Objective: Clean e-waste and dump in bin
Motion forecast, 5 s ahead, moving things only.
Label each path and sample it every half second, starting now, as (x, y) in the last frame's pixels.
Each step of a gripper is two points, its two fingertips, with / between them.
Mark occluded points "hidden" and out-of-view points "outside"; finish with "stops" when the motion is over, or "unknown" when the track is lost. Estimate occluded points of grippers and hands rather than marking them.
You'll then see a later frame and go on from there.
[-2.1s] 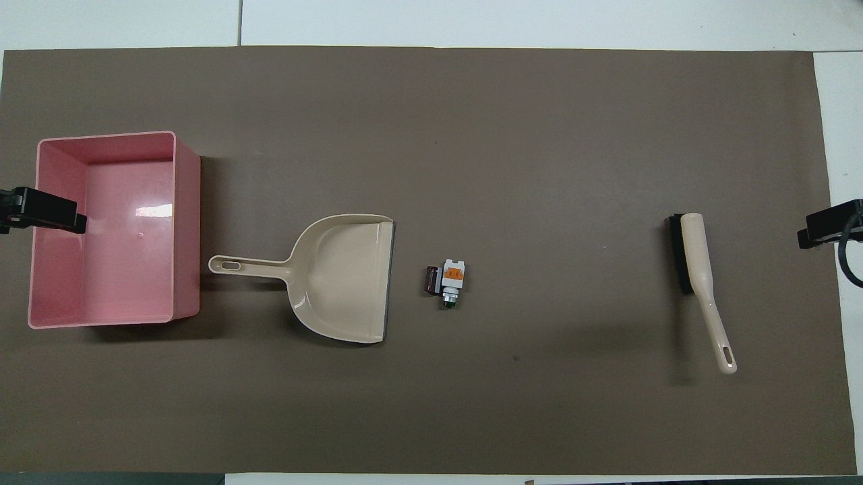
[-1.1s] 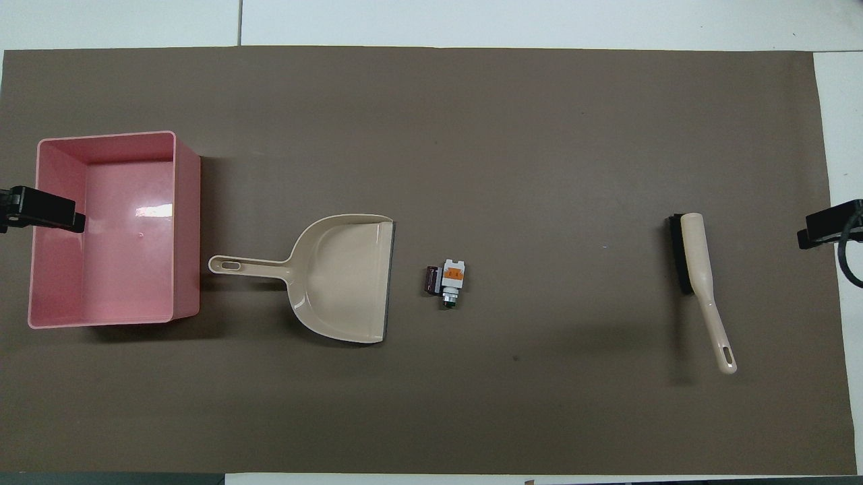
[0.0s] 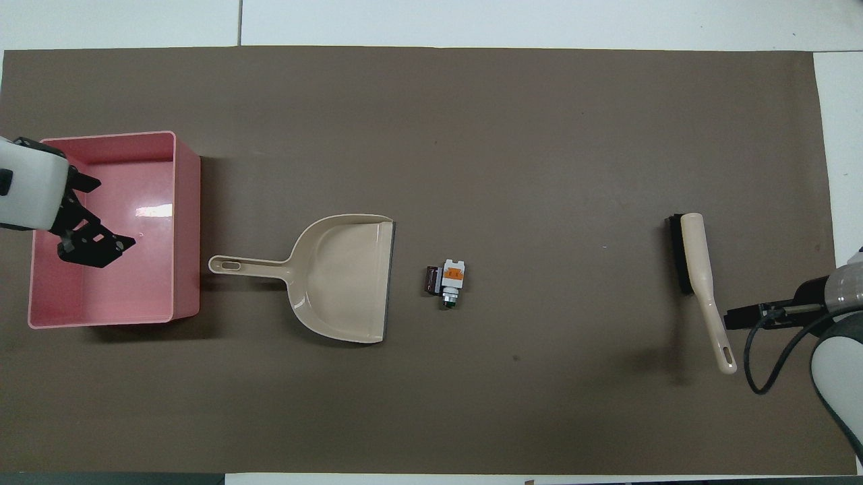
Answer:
beige dustpan: (321, 276) (321, 276) (321, 276) (321, 276) (321, 275) (320, 267) (312, 276) (335, 288) stops
beige hand brush with black bristles: (701, 284) (701, 284) (701, 284) (701, 284) (701, 284) (703, 284) (693, 275) (635, 279) (577, 286) (540, 293) (514, 298)
robot's left gripper: (118, 239)/(84, 185) (203, 264)/(192, 208) (250, 281)/(246, 231) (263, 290)/(259, 243) (272, 282)/(269, 254) (271, 276)/(270, 258) (258, 279)/(258, 261) (286, 291)/(287, 273) stops
robot's right gripper: (786, 316)/(730, 321) (753, 317)/(707, 322) (745, 322)/(702, 326) (739, 323)/(703, 327) (732, 325)/(706, 327) (722, 326)/(708, 327) (722, 318)/(707, 320) (659, 323)/(643, 326) (597, 334)/(582, 336) (556, 336)/(541, 337) (526, 342)/(512, 344)

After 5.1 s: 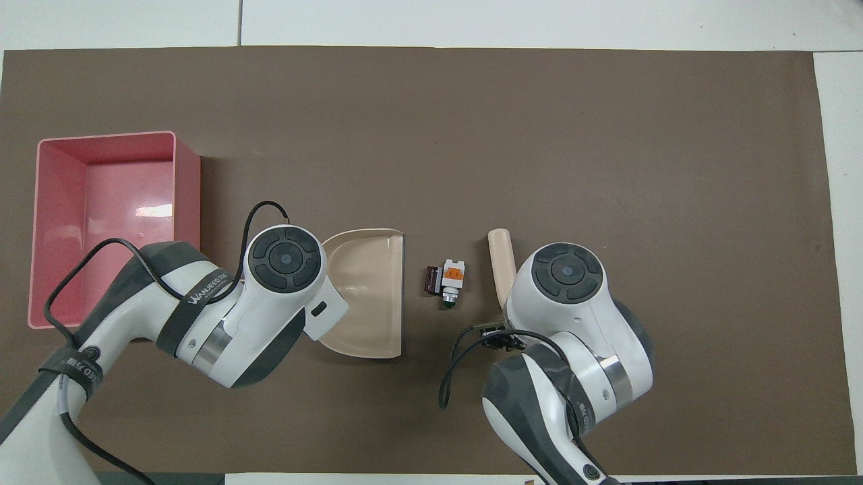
beige dustpan: (334, 291) (334, 291) (334, 291) (334, 291) (332, 289) (327, 283) (324, 277) (313, 264) (245, 231) (120, 212) (57, 218)
beige hand brush with black bristles: (510, 299) (482, 302) (446, 298) (415, 302) (396, 303) (389, 305) (422, 302) (509, 281) (639, 260) (724, 267) (710, 277)
dark cylindrical capacitor: (433, 280) (433, 280) (406, 281) (376, 282) (358, 281) (348, 274) (351, 268) (330, 254) (256, 224) (130, 208) (73, 220)
white and orange push-button switch: (453, 283) (453, 283) (427, 281) (398, 281) (381, 277) (372, 271) (371, 265) (358, 252) (295, 219) (175, 197) (113, 203)
robot's left gripper: (284, 296)/(285, 278) (283, 296)/(284, 279) (283, 296)/(283, 279) (282, 296)/(283, 279) (279, 295)/(280, 277) (278, 289)/(279, 272) (276, 283)/(276, 265) (270, 271)/(270, 254) (202, 240)/(202, 220) (58, 230)/(55, 209) outside
robot's right gripper: (523, 343)/(509, 345) (491, 348)/(477, 349) (448, 342)/(434, 341) (418, 348)/(404, 347) (390, 352)/(376, 350) (386, 356)/(372, 354) (414, 357)/(399, 355) (517, 332)/(501, 332) (665, 307)/(649, 308) (750, 317)/(735, 320) (734, 322)/(719, 323)

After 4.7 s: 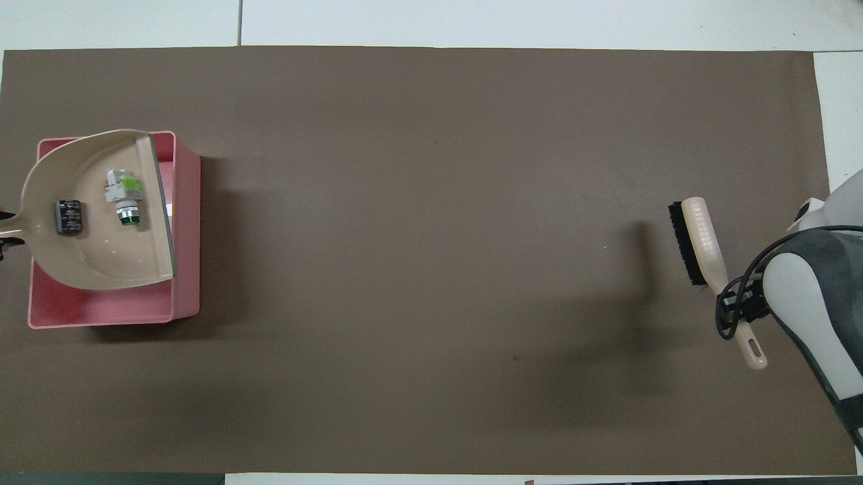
beige dustpan: (70, 213) (47, 221) (35, 226) (36, 225) (106, 230) (268, 259) (316, 265) (327, 267) stops
beige hand brush with black bristles: (713, 275) (708, 279) (705, 282) (703, 284) (696, 294) stops
dark cylindrical capacitor: (69, 217) (75, 222) (110, 226) (140, 226) hidden hidden (85, 214) (85, 214) (85, 214) hidden (85, 214)
white and orange push-button switch: (124, 197) (106, 207) (132, 206) (164, 202) hidden (163, 203) stops
robot's left gripper: (10, 237)/(6, 216) outside outside outside (21, 232)/(25, 209) (216, 258)/(218, 239) (265, 268)/(267, 250) (281, 268)/(283, 249) (262, 280)/(257, 233) (194, 272)/(151, 236) (137, 222)/(74, 211)
robot's right gripper: (739, 319)/(724, 322) (729, 320)/(714, 322) (727, 323)/(713, 324) (726, 326)/(712, 327) (738, 324)/(702, 327) (757, 304)/(704, 309) (785, 252)/(724, 261) (838, 226)/(766, 236) outside/(801, 231) outside/(826, 213) outside/(822, 212)

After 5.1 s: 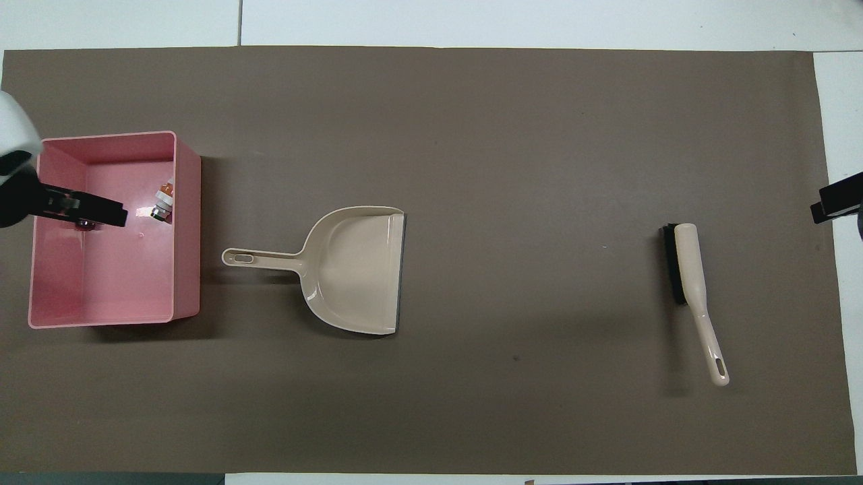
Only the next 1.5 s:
robot's left gripper: (116, 216)/(50, 206) (52, 221)/outside (59, 220)/outside (61, 208)/outside

